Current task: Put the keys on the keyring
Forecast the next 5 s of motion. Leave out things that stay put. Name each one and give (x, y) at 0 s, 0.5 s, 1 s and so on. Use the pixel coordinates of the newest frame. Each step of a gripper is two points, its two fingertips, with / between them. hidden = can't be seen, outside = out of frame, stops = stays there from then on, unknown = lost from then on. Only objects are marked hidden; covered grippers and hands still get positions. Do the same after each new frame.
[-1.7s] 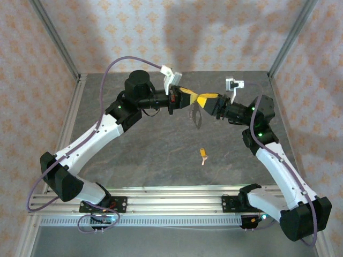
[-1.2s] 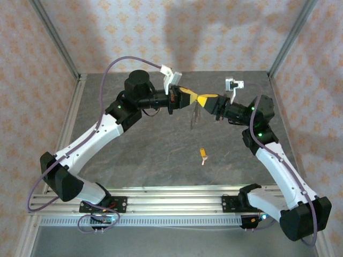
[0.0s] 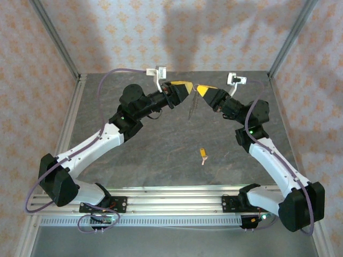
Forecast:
metal plate with keyrings: (193, 103) (193, 103) (195, 105) (197, 107) (199, 109) (197, 112) (198, 110) (199, 112) (199, 107) (198, 102) (197, 103)
robot's left gripper: (188, 82)/(191, 84) (192, 84)/(195, 86) (194, 84)/(195, 85) (196, 84)/(196, 84) (198, 88)/(198, 88) (199, 91)/(199, 91) (201, 92)/(201, 92) (201, 91)/(201, 91) (192, 85)/(198, 89) (186, 82)/(190, 83) (190, 82)/(194, 83)
robot's right gripper: (199, 87)/(199, 87) (198, 87)/(198, 87) (198, 87)/(198, 87) (198, 87)/(198, 86) (210, 89)/(212, 87) (206, 94)/(207, 92) (206, 93)/(206, 92) (203, 93)/(203, 93) (205, 90)/(205, 90) (206, 85)/(206, 85) (203, 85)/(203, 85)

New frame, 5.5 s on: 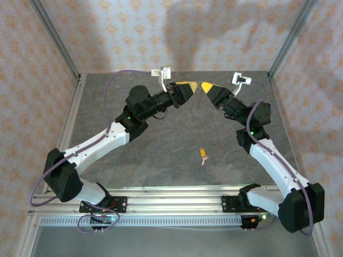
metal plate with keyrings: (198, 100) (198, 101) (198, 104) (197, 104) (196, 102) (196, 104) (198, 105) (198, 106) (198, 107) (200, 108) (200, 109)
robot's left gripper: (193, 82)/(196, 84) (190, 81)/(195, 82) (191, 81)/(195, 82) (194, 83)/(198, 84) (195, 80)/(198, 81) (198, 82)/(199, 83) (199, 83)/(199, 83) (199, 83)/(199, 83) (202, 86)/(202, 86) stops
robot's right gripper: (203, 84)/(203, 84) (203, 85)/(203, 85) (202, 85)/(202, 85) (202, 85)/(202, 85) (202, 85)/(202, 85) (202, 85)/(202, 85) (202, 88)/(203, 87) (213, 89)/(214, 88) (207, 90)/(208, 89) (204, 91)/(204, 90) (207, 92)/(208, 90)

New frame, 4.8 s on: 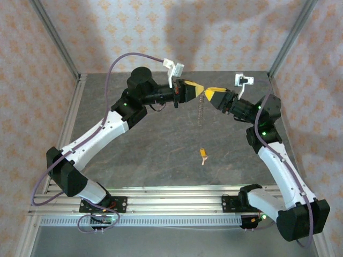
metal plate with keyrings: (200, 109) (200, 109) (200, 110) (200, 105) (197, 102) (196, 103) (197, 104) (197, 104) (200, 102) (202, 103) (199, 105)
robot's left gripper: (202, 87)/(202, 87) (203, 88)/(203, 88) (202, 87)/(202, 87) (192, 82)/(198, 85) (189, 79)/(193, 80) (193, 80)/(197, 81) (195, 80)/(199, 81) (198, 80)/(201, 81) (200, 80)/(200, 80) (201, 84)/(201, 84) (202, 86)/(202, 86)
robot's right gripper: (206, 92)/(207, 90) (207, 91)/(208, 90) (203, 91)/(203, 91) (205, 90)/(205, 90) (206, 85)/(206, 85) (204, 84)/(204, 84) (204, 84)/(204, 84) (203, 84)/(203, 84) (203, 85)/(203, 85) (213, 84)/(215, 83) (208, 90)/(209, 89)

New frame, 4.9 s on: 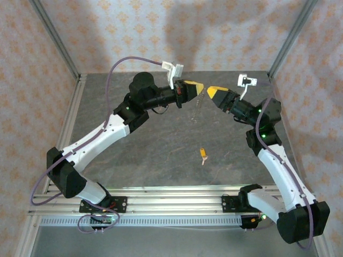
metal plate with keyrings: (198, 105) (201, 105) (203, 105) (203, 104) (199, 105) (201, 101) (201, 97) (197, 99) (195, 100) (198, 98) (199, 100)
robot's left gripper: (202, 85)/(202, 85) (202, 86)/(202, 86) (202, 85)/(202, 85) (202, 85)/(202, 85) (202, 83)/(202, 83) (194, 80)/(201, 82) (187, 80)/(193, 79) (190, 77)/(195, 77) (193, 77)/(198, 77) (197, 77)/(199, 77) (199, 77)/(199, 77)
robot's right gripper: (209, 89)/(210, 88) (207, 88)/(207, 88) (204, 88)/(205, 87) (204, 87)/(204, 87) (204, 86)/(204, 86) (203, 87)/(203, 87) (206, 81)/(206, 81) stops

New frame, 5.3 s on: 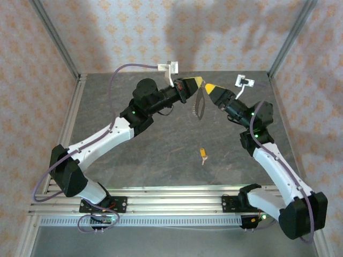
robot's left gripper: (200, 78)/(200, 78) (201, 80)/(201, 80) (203, 84)/(203, 84) (203, 83)/(203, 83) (186, 78)/(194, 79) (187, 78)/(192, 77) (191, 79)/(196, 78) (195, 79)/(200, 79) (197, 79)/(200, 79) (199, 79)/(200, 79) (201, 80)/(202, 80)
robot's right gripper: (207, 85)/(208, 85) (214, 87)/(215, 86) (206, 88)/(207, 87) (205, 87)/(205, 87) (208, 85)/(208, 85) (208, 83)/(208, 83) (206, 83)/(206, 83) stops

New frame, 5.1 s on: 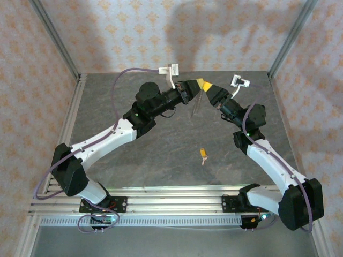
metal plate with keyrings: (197, 102) (198, 104) (195, 103) (200, 105) (202, 106) (203, 105) (204, 102) (202, 101) (201, 101) (201, 96) (202, 94)
robot's left gripper: (201, 80)/(202, 80) (202, 81)/(202, 81) (201, 80)/(201, 80) (204, 83)/(204, 83) (205, 84)/(205, 84) (205, 82)/(205, 82) (205, 79)/(205, 79) (206, 78)/(206, 78) (203, 79)/(207, 80) (190, 78)/(198, 78) (195, 77)/(199, 77)
robot's right gripper: (203, 83)/(203, 83) (205, 86)/(205, 86) (209, 87)/(210, 87) (206, 88)/(207, 87) (208, 86)/(208, 85) (207, 85)/(207, 84) (207, 85)/(207, 84) (206, 83)/(206, 83) stops

